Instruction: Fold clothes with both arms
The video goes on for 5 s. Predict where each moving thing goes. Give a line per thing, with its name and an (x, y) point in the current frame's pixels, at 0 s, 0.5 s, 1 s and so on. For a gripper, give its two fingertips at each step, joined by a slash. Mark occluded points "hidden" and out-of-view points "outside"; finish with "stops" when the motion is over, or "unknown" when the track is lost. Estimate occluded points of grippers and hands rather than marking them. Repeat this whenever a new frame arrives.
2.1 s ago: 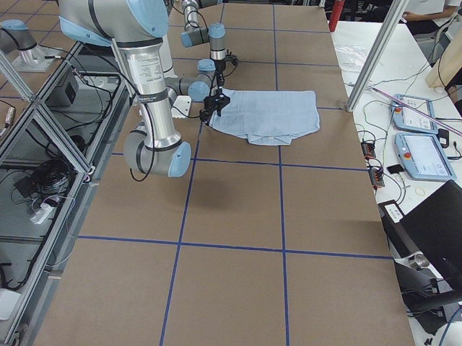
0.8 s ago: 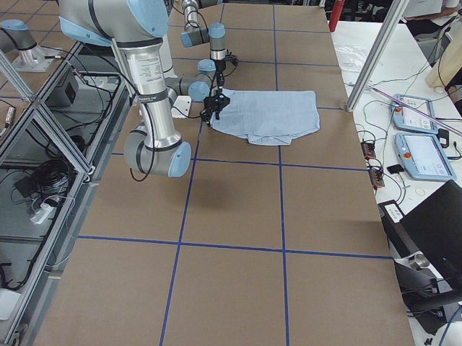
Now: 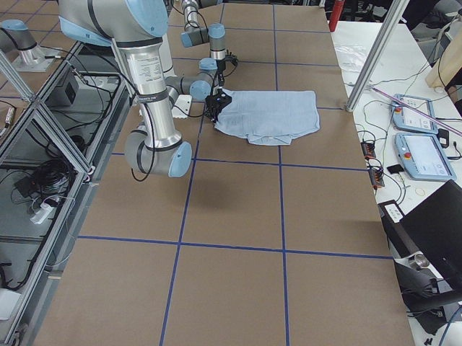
light blue shirt: (267, 115) (267, 114) (263, 113) (252, 109) (245, 108) (241, 109) (237, 109) (239, 109) (242, 110) stops
robot's left gripper: (220, 92)/(220, 92) (220, 92)/(220, 92) (218, 85)/(218, 85) (212, 73)/(212, 73) (199, 58)/(199, 58) (198, 60)/(198, 60) (221, 63)/(221, 63) (245, 67)/(245, 67) (254, 72)/(254, 72) (258, 76)/(258, 76) (260, 79)/(260, 79)
robot's right gripper: (216, 121)/(214, 123) (216, 117)/(216, 118) (216, 111)/(216, 111) (206, 95)/(206, 95) (188, 80)/(188, 81) (193, 79)/(193, 80) (215, 83)/(215, 83) (237, 89)/(237, 89) (252, 93)/(252, 94) (262, 98)/(262, 99) (267, 101)/(267, 101)

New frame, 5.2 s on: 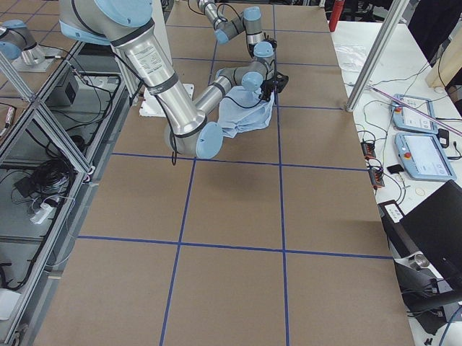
robot's left gripper: (260, 80)/(260, 80) (261, 78)/(264, 80) (264, 72)/(270, 76) (277, 56)/(280, 61) (286, 30)/(285, 38) (284, 5)/(280, 12) outside/(270, 2) outside/(270, 1) outside outside outside/(260, 0)
robot's right gripper: (268, 101)/(268, 101) (271, 99)/(267, 105) (274, 96)/(266, 108) (284, 113)/(281, 127) (292, 147)/(294, 163) (291, 180)/(298, 200) (280, 208)/(290, 232) (275, 216)/(284, 240) (275, 218)/(281, 243) (275, 218)/(281, 243) (273, 220)/(277, 246)

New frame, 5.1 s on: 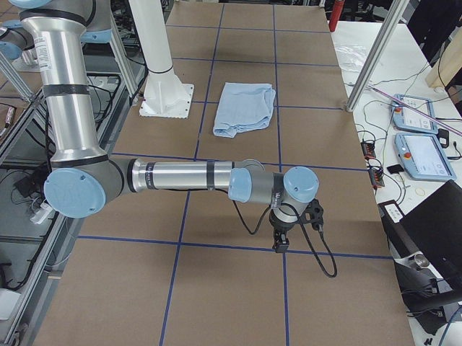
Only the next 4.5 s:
robot's right gripper: (272, 221)/(275, 247) (263, 231)/(264, 258) (258, 233)/(258, 260) stops

